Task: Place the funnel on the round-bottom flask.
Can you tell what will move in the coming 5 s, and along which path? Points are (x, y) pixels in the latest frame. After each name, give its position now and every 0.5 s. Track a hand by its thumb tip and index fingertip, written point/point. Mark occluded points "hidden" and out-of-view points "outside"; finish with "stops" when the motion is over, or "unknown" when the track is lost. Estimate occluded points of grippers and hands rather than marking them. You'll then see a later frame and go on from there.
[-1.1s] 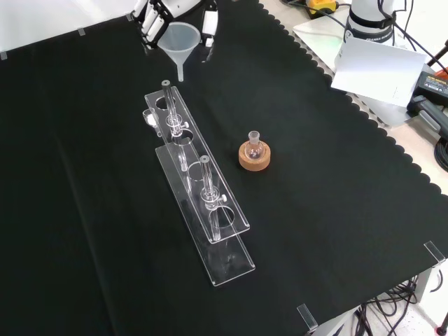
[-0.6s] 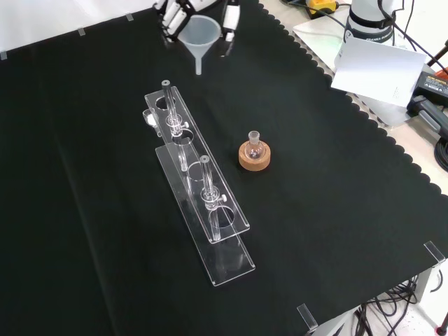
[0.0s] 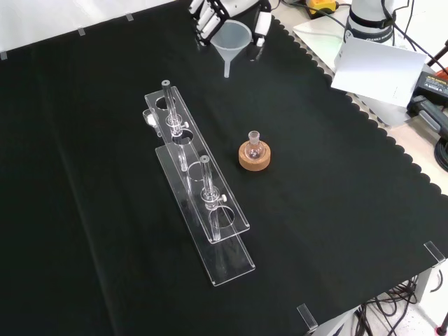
translucent plastic funnel: (230, 41) (240, 58) (245, 77) (249, 91) (251, 96) (253, 102) (255, 106) (257, 108) stops
white five-fingered robot hand: (255, 57)/(202, 48) (263, 74)/(214, 64) (267, 91)/(219, 85) (270, 104)/(223, 99) (273, 110)/(225, 105) (275, 115)/(228, 111) (277, 118)/(230, 114) (278, 121)/(231, 117) stops

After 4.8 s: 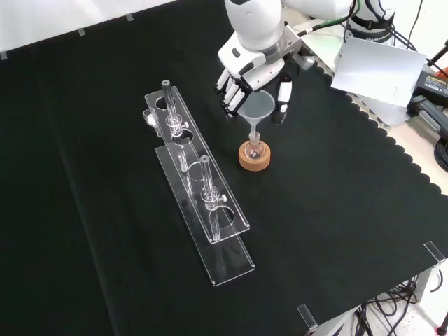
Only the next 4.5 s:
translucent plastic funnel: (255, 108) (256, 111) (258, 117) (257, 119) stops
white five-fingered robot hand: (277, 122)/(230, 118) (277, 124)/(230, 120) (280, 129)/(234, 128) (279, 130)/(233, 130) (278, 131)/(232, 131) (278, 132)/(232, 133) (280, 132)/(230, 133) (284, 131)/(229, 132) (289, 131)/(228, 132) (293, 130)/(227, 131)

